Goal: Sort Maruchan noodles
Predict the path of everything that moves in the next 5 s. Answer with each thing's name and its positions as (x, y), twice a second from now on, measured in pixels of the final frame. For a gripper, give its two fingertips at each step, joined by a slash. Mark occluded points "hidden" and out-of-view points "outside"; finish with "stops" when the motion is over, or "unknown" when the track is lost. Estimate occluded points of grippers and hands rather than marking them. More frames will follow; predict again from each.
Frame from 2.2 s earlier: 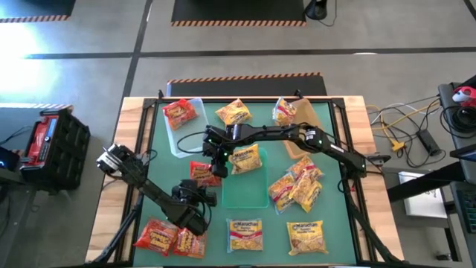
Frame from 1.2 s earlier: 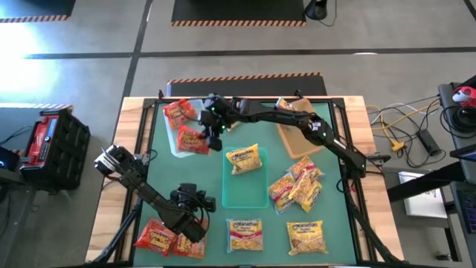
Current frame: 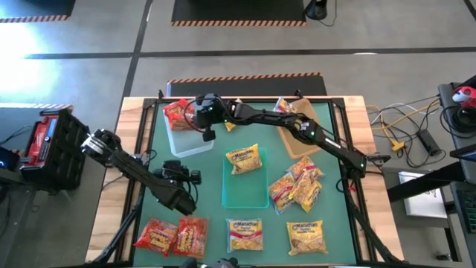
red noodle packet: (184, 119) (190, 125) stops
red noodle packet: (191, 237) (191, 237) (191, 237) (191, 237) (191, 237) (188, 233) (185, 229) (178, 216) stops
red noodle packet: (157, 237) (157, 237) (157, 237) (157, 237) (157, 237) (155, 236) (153, 235) (149, 231) stops
robot's left gripper: (184, 166)/(186, 166) (181, 164)/(183, 165) (186, 168)/(188, 168) (203, 177)/(205, 177) (212, 200)/(213, 200) (199, 231)/(200, 232) (196, 245)/(198, 247) (183, 216)/(185, 218) (200, 211)/(201, 212) (204, 214)/(205, 215) (206, 211)/(207, 213)
robot's right gripper: (192, 120)/(192, 119) (193, 117)/(193, 113) (204, 106)/(205, 101) (226, 108)/(228, 104) (245, 134)/(245, 131) (261, 144)/(261, 142) (264, 173)/(265, 171) (270, 178)/(271, 176) (271, 187)/(272, 185) (297, 232)/(298, 230) (316, 252)/(317, 250)

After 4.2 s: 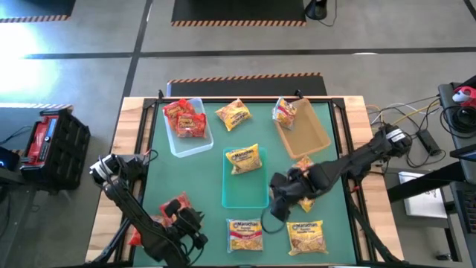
yellow noodle packet: (306, 237) (306, 237) (306, 237) (306, 237) (296, 228) (288, 221) (287, 220) (284, 224) (277, 233) (275, 235) (268, 235)
yellow noodle packet with pink stripe: (245, 234) (245, 234) (245, 234) (245, 234) (245, 234) (245, 234) (245, 234) (243, 234) (240, 234) (239, 234) (234, 234)
robot's left gripper: (202, 213)/(204, 215) (206, 211)/(207, 213) (206, 213)/(207, 215) (206, 217)/(208, 218) (211, 215)/(212, 216) (225, 230)/(226, 231) (255, 240)/(257, 241) (263, 243)/(265, 243) (265, 246)/(267, 247) stops
robot's right gripper: (276, 201)/(277, 199) (311, 247)/(312, 245) (314, 250)/(315, 248) (308, 244)/(309, 242) (293, 228)/(294, 226) (288, 226)/(288, 224) (298, 221)/(298, 219) (294, 223)/(293, 221) (274, 224)/(274, 222) (283, 230)/(282, 228) (271, 232)/(271, 230)

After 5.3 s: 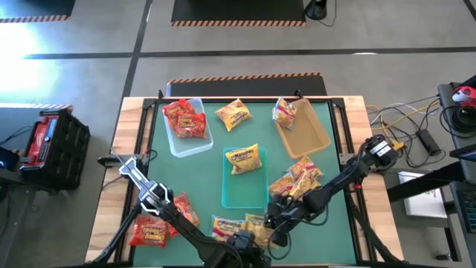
robot's left gripper: (263, 250)/(265, 251) (259, 241)/(261, 242) (251, 243)/(253, 243) (249, 242)/(251, 243) (248, 242)/(250, 243) (248, 243)/(250, 243) (248, 243)/(249, 243) (247, 242)/(249, 243) (247, 242)/(249, 243) (248, 243)/(250, 244) (246, 239)/(247, 240)
robot's right gripper: (265, 225)/(265, 223) (267, 233)/(267, 231) (273, 233)/(273, 228) (269, 226)/(269, 217) (267, 226)/(268, 218) (266, 228)/(267, 220) (266, 228)/(267, 220) (263, 229)/(265, 222) (261, 232)/(263, 225) stops

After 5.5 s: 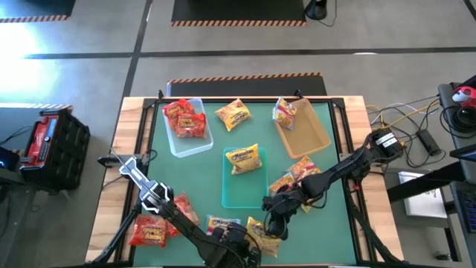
yellow noodle packet: (264, 237) (260, 207) (251, 175) (248, 166) (248, 167) (246, 176) (245, 185) stops
yellow noodle packet: (234, 114) (234, 114) (234, 114) (234, 114) (234, 114) (234, 114) (234, 114) (234, 114) (234, 114) (233, 119) (241, 129)
robot's left gripper: (245, 240)/(247, 241) (241, 238)/(243, 239) (223, 213)/(225, 214) (212, 202)/(214, 204) (208, 178)/(210, 179) (210, 153)/(212, 154) (221, 125)/(223, 126) (222, 111)/(223, 112) (227, 109)/(228, 110) (225, 120)/(226, 121) (239, 122)/(240, 123)
robot's right gripper: (266, 234)/(267, 230) (265, 207)/(266, 204) (257, 172)/(258, 169) (255, 168)/(255, 164) (255, 167)/(253, 160) (256, 144)/(256, 136) (254, 124)/(258, 118) (245, 114)/(249, 112) (245, 115)/(249, 114) (246, 116)/(250, 115) (245, 124)/(249, 123)

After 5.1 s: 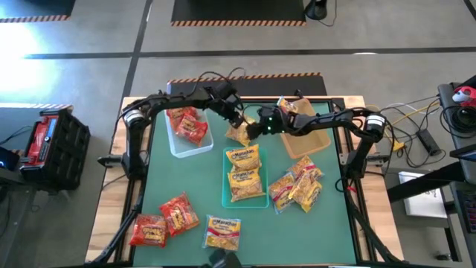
robot's left gripper: (240, 121)/(241, 122) (236, 126)/(236, 127) (235, 133)/(235, 134) (239, 130)/(240, 131) (234, 129)/(234, 131) (234, 132)/(234, 133) (237, 136)/(237, 137) (233, 135)/(233, 136) stops
robot's right gripper: (247, 127)/(250, 126) (254, 135)/(258, 134) (257, 130)/(261, 127) (255, 128)/(259, 126) (251, 139)/(255, 138) (253, 135)/(258, 133) (250, 127)/(255, 126) (249, 132)/(253, 130) stops

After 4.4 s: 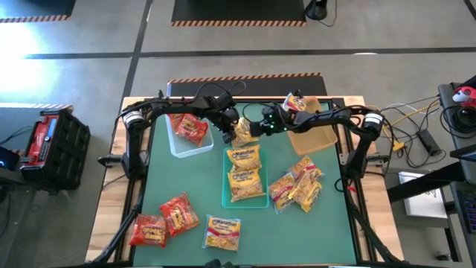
robot's left gripper: (231, 137)/(232, 138) (232, 137)/(232, 138) (232, 137)/(232, 139) (233, 134)/(234, 135) (232, 137)/(233, 139) (231, 139)/(232, 140) (230, 139)/(231, 141) (229, 140)/(230, 141) (228, 140)/(228, 141) (230, 132)/(231, 133) (224, 125)/(225, 125)
robot's right gripper: (250, 131)/(256, 130) (250, 131)/(256, 131) (250, 131)/(256, 131) (249, 132)/(256, 131) (250, 131)/(256, 130) (247, 130)/(253, 129) (248, 128)/(254, 126) (242, 132)/(247, 131) (234, 133)/(237, 132) (237, 133)/(239, 131) (245, 132)/(247, 130)

